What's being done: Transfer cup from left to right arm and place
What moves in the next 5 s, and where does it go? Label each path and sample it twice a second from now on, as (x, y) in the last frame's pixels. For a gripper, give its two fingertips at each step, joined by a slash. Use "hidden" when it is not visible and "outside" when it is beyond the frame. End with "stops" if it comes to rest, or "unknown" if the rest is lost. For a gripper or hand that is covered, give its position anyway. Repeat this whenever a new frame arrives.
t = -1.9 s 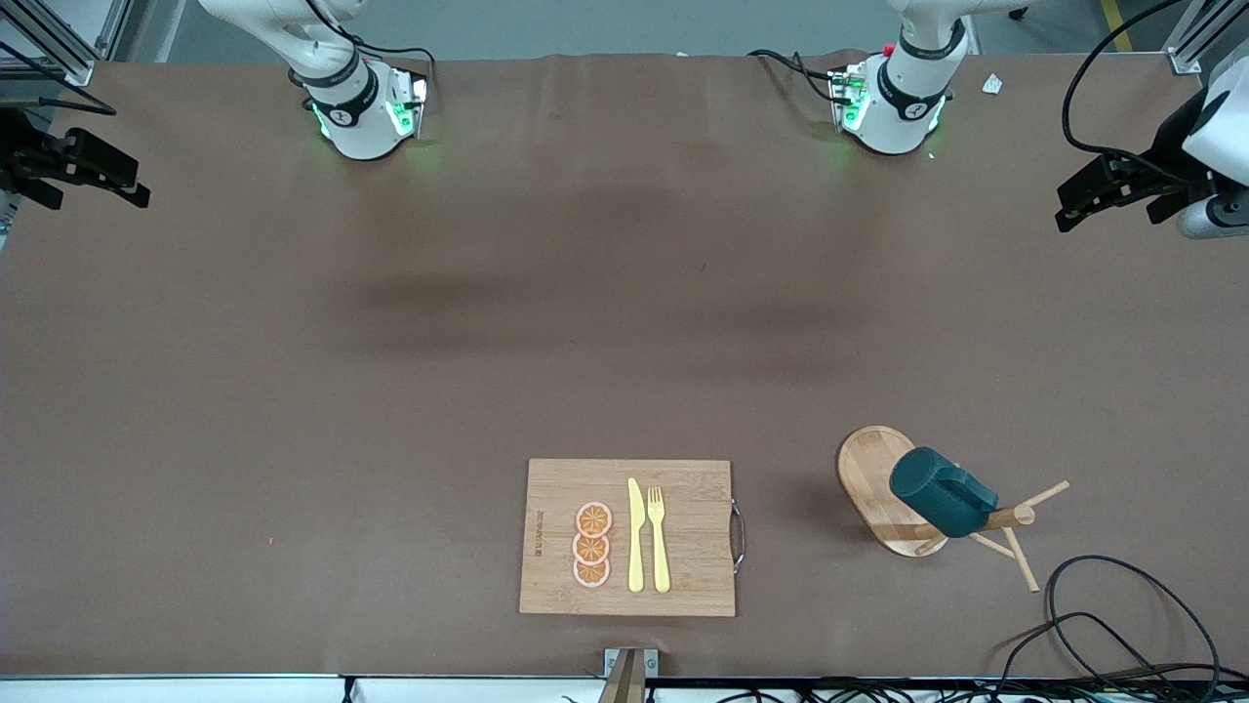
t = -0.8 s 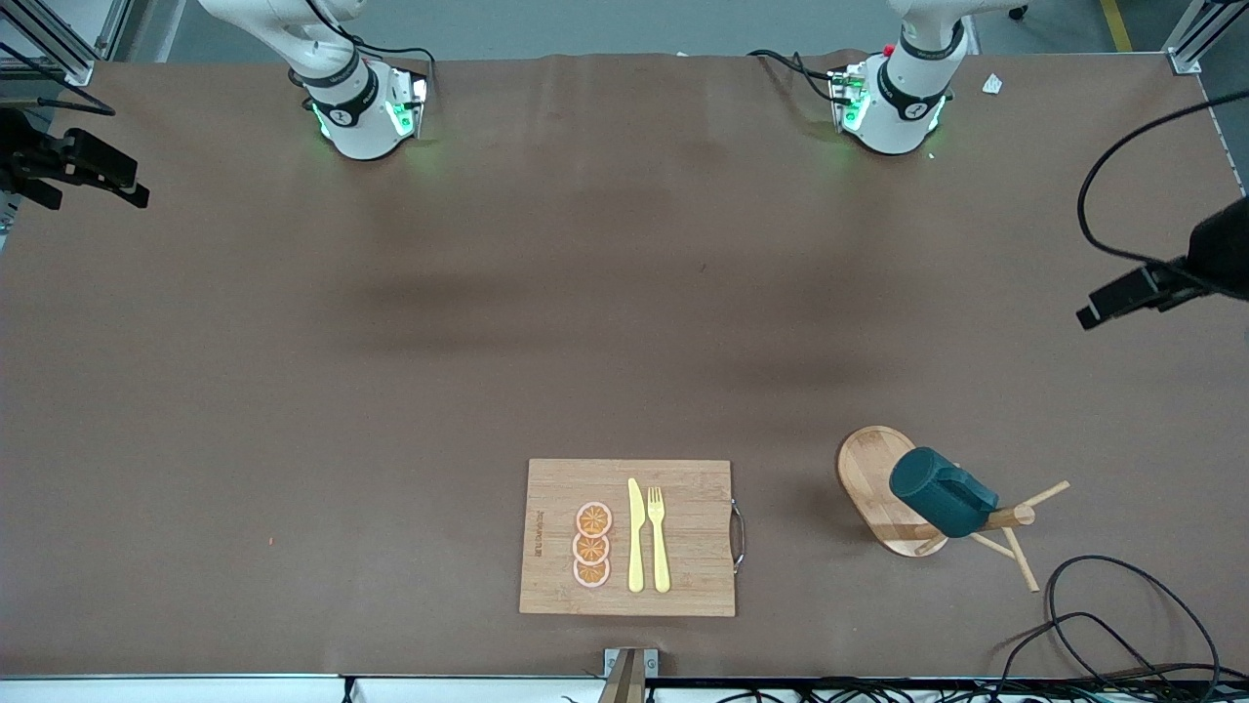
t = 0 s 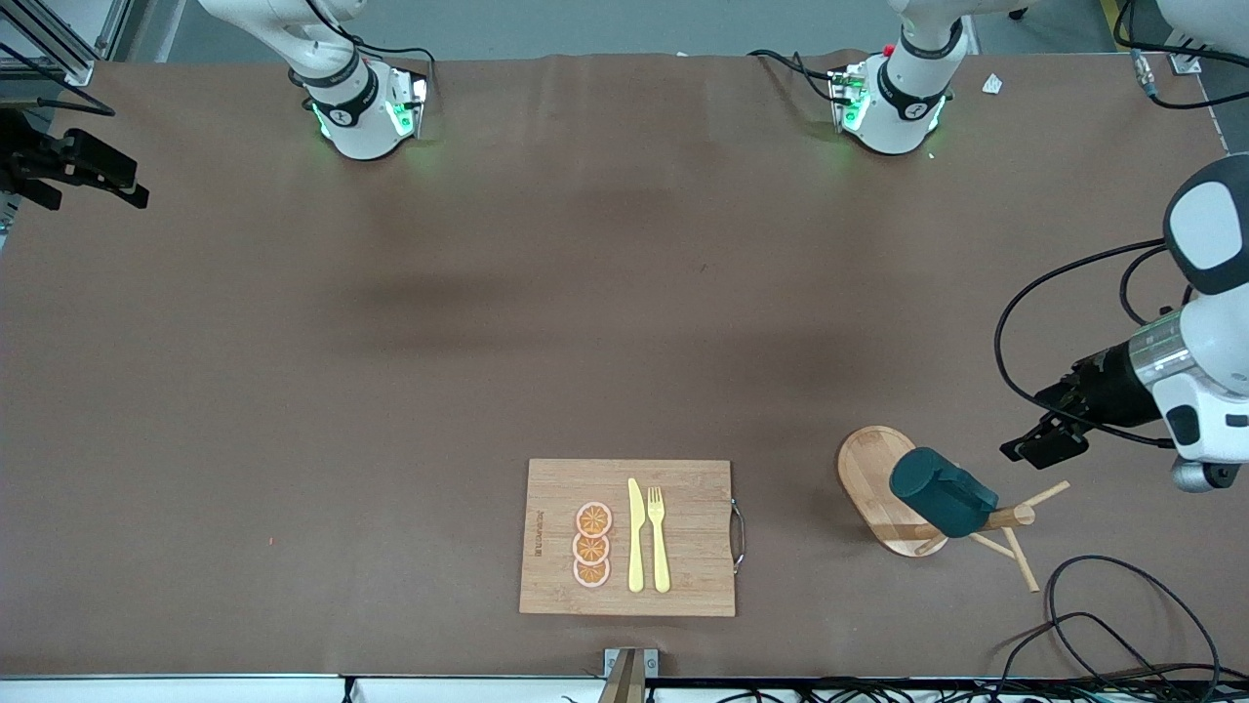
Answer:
dark teal cup: (943, 492) (943, 492) (943, 492) (943, 492) (943, 492) (942, 492) (941, 492) (939, 492) (924, 488) (909, 484) (872, 472)
robot's left gripper: (1009, 453)/(1040, 404) (974, 497)/(987, 439) (966, 508)/(973, 448) (958, 515)/(964, 454) (954, 524)/(958, 464) (947, 525)/(951, 466) (939, 524)/(945, 467) (937, 522)/(942, 471) (937, 523)/(942, 472) (936, 525)/(939, 473) (886, 502)/(890, 447)

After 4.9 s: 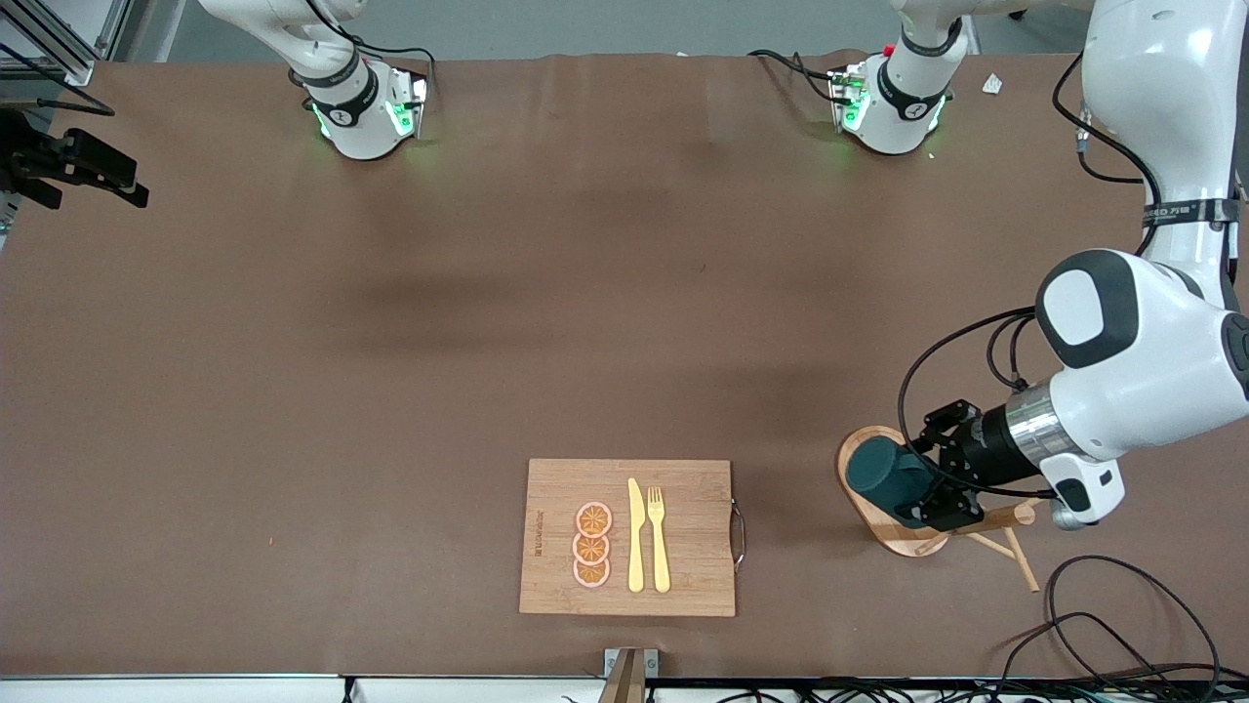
dark teal cup: (898, 480) (811, 452) (724, 424) (656, 398) (621, 382) (605, 368) (596, 362) (589, 359) stops
robot's left gripper: (899, 511)/(901, 456) (826, 475)/(836, 421) (710, 435)/(735, 390) (629, 400)/(669, 370) (589, 386)/(633, 365) (581, 370)/(624, 355) (573, 366)/(617, 356) (567, 368)/(611, 361) (556, 351)/(605, 344) (568, 313)/(614, 298) (587, 275)/(628, 252)
robot's right gripper: (62, 201)/(143, 200) (62, 201)/(143, 200) (61, 201)/(142, 200) (46, 200)/(128, 200) (82, 257)/(154, 260) (106, 298)/(175, 296) (196, 327)/(258, 331) (287, 336)/(347, 344) (362, 342)/(421, 346) (435, 355)/(491, 354) (489, 364)/(543, 357)

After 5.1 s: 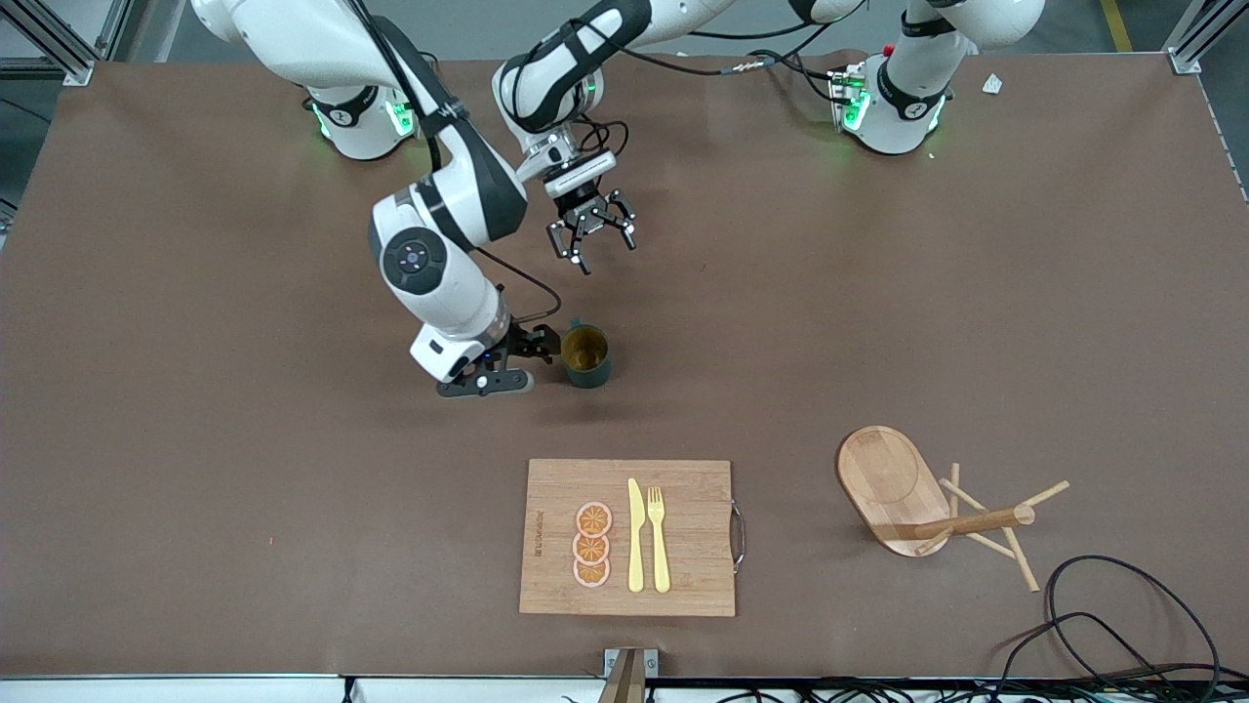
dark teal cup: (586, 355) (586, 355) (583, 356) (543, 366) (496, 375) (403, 374) (315, 370) (297, 364) (288, 359) stops
robot's left gripper: (591, 272)/(632, 248) (634, 258)/(673, 232) (683, 269)/(718, 236) (732, 285)/(768, 242) (800, 313)/(842, 264) (904, 326)/(959, 275) (972, 314)/(1047, 275) (1025, 302)/(1106, 276) (1093, 267)/(1180, 254) (1110, 223)/(1203, 216) (1105, 206)/(1197, 198)
robot's right gripper: (495, 365)/(549, 358) (518, 363)/(570, 354) (536, 368)/(577, 360) (551, 369)/(554, 368) (468, 391)/(471, 389) (380, 399)/(382, 396) (293, 393)/(295, 390) (269, 384)/(270, 380) (274, 380)/(275, 377) (269, 387)/(274, 361) (228, 370)/(259, 320)

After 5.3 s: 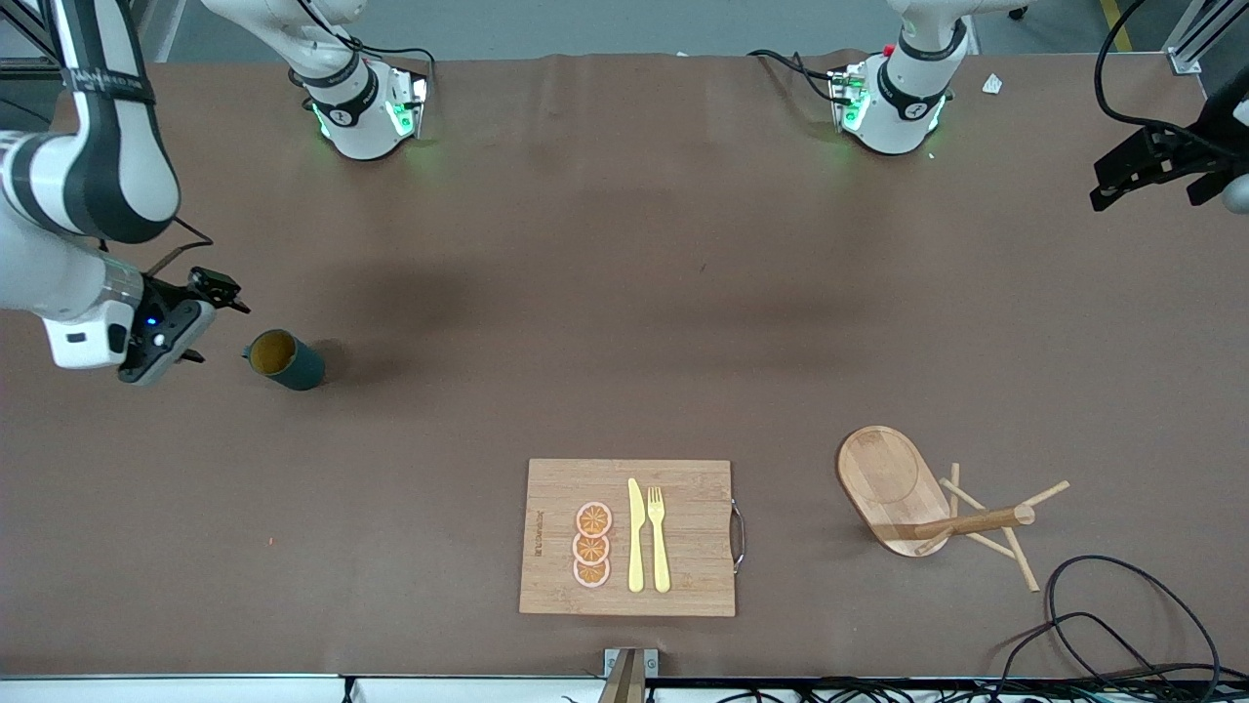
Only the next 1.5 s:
robot's left gripper: (1095, 205)/(1184, 200) (1069, 205)/(1156, 203) (1049, 210)/(1134, 210) (1050, 204)/(1135, 203)
robot's right gripper: (198, 354)/(241, 309) (118, 304)/(183, 282) (114, 271)/(186, 268) (81, 238)/(159, 235)

